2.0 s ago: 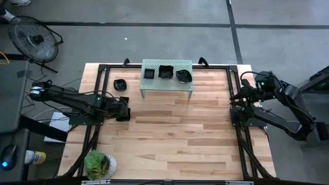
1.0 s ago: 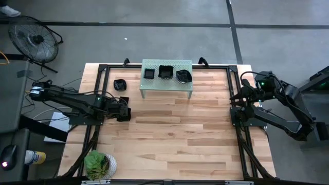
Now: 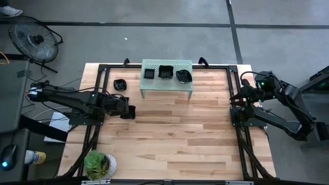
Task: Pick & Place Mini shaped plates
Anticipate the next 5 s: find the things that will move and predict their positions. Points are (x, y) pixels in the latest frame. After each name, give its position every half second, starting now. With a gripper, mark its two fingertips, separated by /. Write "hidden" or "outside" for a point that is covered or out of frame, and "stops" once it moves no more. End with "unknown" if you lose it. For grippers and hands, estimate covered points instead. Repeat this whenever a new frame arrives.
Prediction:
large black square dish: (128, 112) (133, 111) (140, 101) (145, 92) (151, 82) (157, 76) (163, 70) (166, 67) (166, 68) stops
robot's left gripper: (122, 113)/(122, 113) (126, 112)/(126, 112) (134, 103)/(134, 103) (139, 97)/(139, 97) (146, 84)/(146, 84) (157, 69)/(157, 69) (164, 65)/(164, 65) (159, 67)/(159, 67) (161, 68)/(161, 68) stops

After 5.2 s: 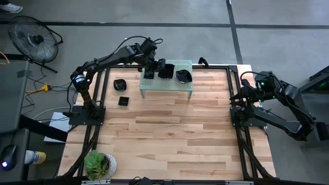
robot's left gripper: (160, 71)/(160, 71) (160, 71)/(160, 71) (159, 71)/(160, 71) (160, 70)/(161, 70) (152, 65)/(153, 64) (135, 74)/(136, 74) (131, 89)/(133, 89) (128, 99)/(130, 99) (125, 100)/(129, 100) stops

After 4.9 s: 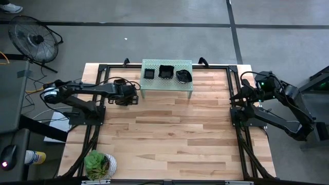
small black square dish: (123, 101) (123, 101) (123, 101) (123, 101) (123, 101) (123, 102) (123, 101) (123, 99) (121, 96) (119, 94) hidden
robot's left gripper: (126, 102)/(130, 102) (125, 103)/(130, 104) (126, 103)/(130, 103) (126, 103)/(129, 104) (127, 104)/(129, 104) (127, 104)/(129, 104) (128, 104)/(128, 104) (127, 102)/(127, 102) (125, 102)/(125, 102) (123, 93)/(123, 93) (129, 80)/(129, 80)

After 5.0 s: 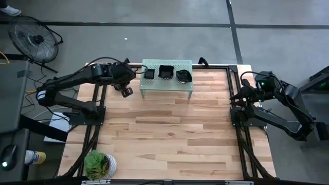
robot's left gripper: (129, 80)/(129, 80) (137, 73)/(137, 73) (145, 74)/(145, 74) (146, 74)/(146, 74) (147, 75)/(147, 75) (146, 76)/(146, 76) (146, 78)/(146, 78) (146, 77)/(146, 77) (146, 76)/(146, 79) (148, 74)/(148, 77) (148, 73)/(148, 76)

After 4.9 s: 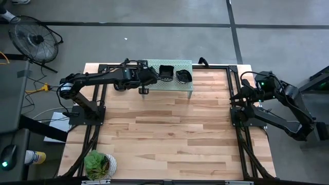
robot's left gripper: (148, 72)/(148, 75) (148, 73)/(148, 76) (142, 68)/(144, 71) (131, 59)/(134, 61) (122, 57)/(127, 56) (125, 62)/(130, 61) (124, 70)/(129, 70) (123, 76)/(128, 77) (121, 87)/(126, 90) (120, 91)/(124, 94) (122, 89)/(124, 95)

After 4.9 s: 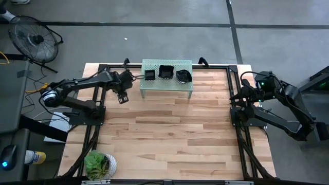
black leaf-shaped dish: hidden hidden hidden hidden (120, 85) (120, 85) (120, 84) (119, 83) hidden hidden (120, 58)
robot's left gripper: (123, 88)/(125, 93) (120, 90)/(122, 95) (120, 90)/(121, 96) (121, 90)/(122, 96) (121, 90)/(122, 95) (121, 91)/(122, 94) (122, 92)/(122, 93) (121, 92)/(122, 92) (121, 87)/(121, 87) (120, 79)/(120, 79) (120, 65)/(120, 65)

